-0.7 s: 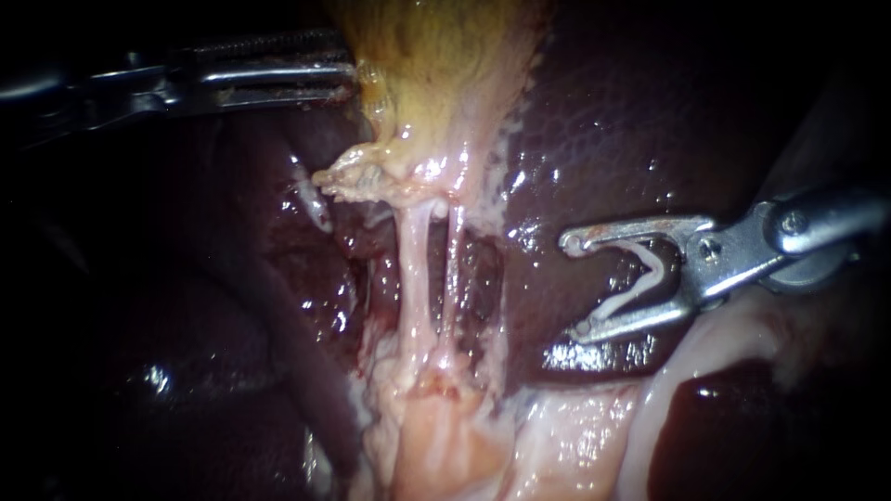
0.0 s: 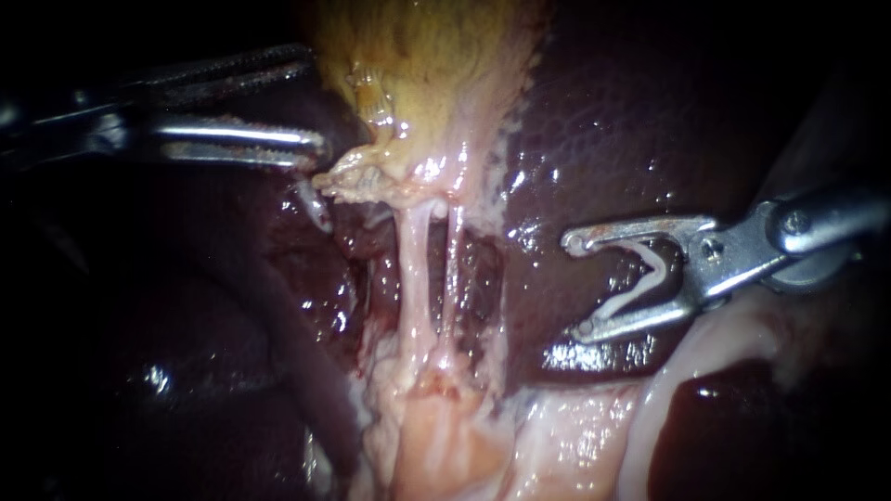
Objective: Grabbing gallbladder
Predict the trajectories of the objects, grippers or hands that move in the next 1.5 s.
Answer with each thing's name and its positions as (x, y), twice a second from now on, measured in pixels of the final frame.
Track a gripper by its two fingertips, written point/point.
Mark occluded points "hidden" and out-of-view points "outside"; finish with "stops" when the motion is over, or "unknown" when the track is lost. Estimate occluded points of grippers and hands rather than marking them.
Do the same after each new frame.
left gripper: (312, 58)/(327, 149) (365, 125)/(362, 228) (402, 145)/(399, 201) (404, 159)/(402, 180)

